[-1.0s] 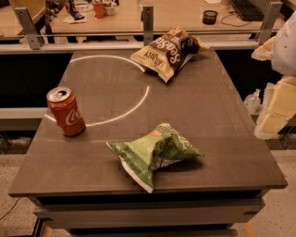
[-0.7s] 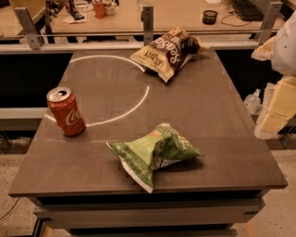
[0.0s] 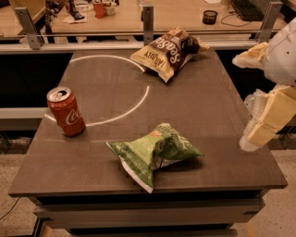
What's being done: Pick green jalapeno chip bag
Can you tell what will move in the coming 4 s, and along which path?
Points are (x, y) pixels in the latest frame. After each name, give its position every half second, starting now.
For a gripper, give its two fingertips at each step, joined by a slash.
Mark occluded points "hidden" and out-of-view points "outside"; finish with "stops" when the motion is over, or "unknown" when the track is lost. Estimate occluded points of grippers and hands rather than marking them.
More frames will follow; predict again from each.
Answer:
green jalapeno chip bag: (153, 153) (153, 153) (153, 153) (153, 153) (153, 153) (152, 153) (160, 137) (172, 112) (184, 87)
robot gripper: (234, 62)/(245, 147) (197, 73)/(212, 165) (163, 84)/(180, 177) (154, 97)/(171, 182) (148, 107)/(167, 187) (146, 122)/(158, 172) (156, 114)/(162, 148) (173, 94)/(173, 121) (190, 74)/(184, 93)

